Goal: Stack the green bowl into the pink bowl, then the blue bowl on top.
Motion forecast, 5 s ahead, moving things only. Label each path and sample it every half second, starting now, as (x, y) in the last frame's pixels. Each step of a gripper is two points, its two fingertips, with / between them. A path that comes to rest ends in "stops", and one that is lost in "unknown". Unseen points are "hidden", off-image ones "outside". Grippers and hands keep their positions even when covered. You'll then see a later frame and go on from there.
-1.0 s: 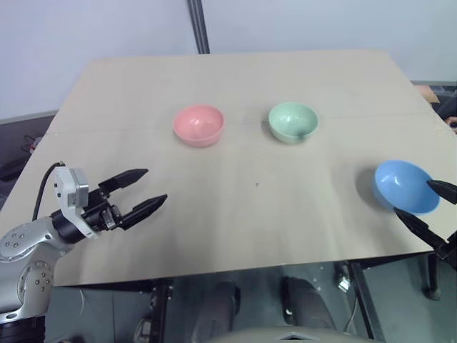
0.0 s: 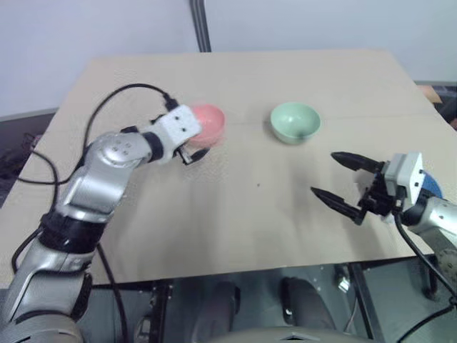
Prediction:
pink bowl: (199, 126) (203, 124) (246, 156) (247, 167) (247, 167) (247, 167) (247, 167) (249, 164) stops
green bowl: (293, 122) (293, 122) (293, 122) (293, 122) (294, 122) (298, 120) (258, 140) (249, 156) stops
blue bowl: (406, 187) (406, 187) (406, 187) (406, 187) (406, 187) (406, 187) (406, 187) (406, 187) (406, 186) (405, 182) (309, 137)
left gripper: (196, 129)/(210, 149) (215, 139)/(218, 146) (247, 179)/(249, 186) (251, 173)/(246, 208) (230, 165)/(238, 197) (211, 159)/(231, 187) (206, 164)/(225, 191) (211, 169)/(228, 197) (235, 166)/(244, 204) (240, 162)/(248, 199) (219, 159)/(231, 190)
right gripper: (331, 154)/(310, 187) (333, 159)/(311, 191) (341, 158)/(315, 189) (341, 152)/(313, 181) (314, 145)/(300, 163) (292, 140)/(288, 146) (256, 158)/(256, 169) (260, 138)/(254, 167) (341, 147)/(325, 165) (372, 170)/(365, 178) (292, 146)/(284, 154)

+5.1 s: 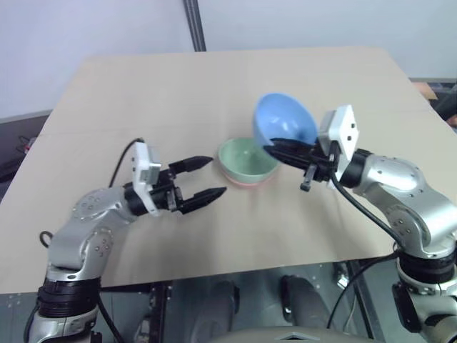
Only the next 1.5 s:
blue bowl: (285, 126) (250, 156) stops
left gripper: (214, 159)/(227, 188) (201, 158)/(218, 187) (184, 170)/(203, 197) (172, 177)/(192, 204)
right gripper: (270, 139)/(262, 147) (248, 149)/(241, 167) (314, 156)/(299, 183) (357, 169)/(336, 201)

